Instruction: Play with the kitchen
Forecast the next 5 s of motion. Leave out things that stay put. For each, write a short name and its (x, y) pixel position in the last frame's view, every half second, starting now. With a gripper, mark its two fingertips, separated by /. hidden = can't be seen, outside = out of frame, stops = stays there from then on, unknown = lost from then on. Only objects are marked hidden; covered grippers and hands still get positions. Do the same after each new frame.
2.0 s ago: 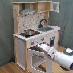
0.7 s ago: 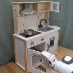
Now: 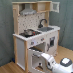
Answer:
white oven door with window and gray handle: (40, 63) (40, 63) (40, 63) (40, 63) (40, 63) (41, 61) (41, 59) (40, 58) (38, 56) (37, 56) (37, 56)
gripper: (38, 57)/(39, 63) (38, 57)/(38, 64) (39, 58)/(39, 65) (41, 55)/(40, 62) (44, 55)/(43, 61) (45, 53)/(45, 60) (45, 49)/(45, 55) (43, 48)/(43, 54) (41, 47)/(41, 52) (40, 45)/(40, 50) (42, 45)/(42, 50)

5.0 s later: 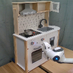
gripper: (42, 45)/(42, 50) (44, 44)/(44, 50) (43, 42)/(44, 48) (42, 42)/(43, 47) (39, 42)/(42, 47) (37, 42)/(40, 46) (35, 44)/(39, 47) (33, 41)/(36, 45) (31, 41)/(34, 45) (33, 43)/(33, 43) (33, 43)/(33, 43)

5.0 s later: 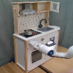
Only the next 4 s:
gripper: (33, 43)/(33, 43) (33, 43)/(33, 43) (33, 43)/(33, 43) (32, 43)/(32, 43) (32, 43)/(32, 43) (32, 43)/(32, 43) (30, 45)/(35, 41) (30, 44)/(35, 42) (30, 44)/(35, 43)

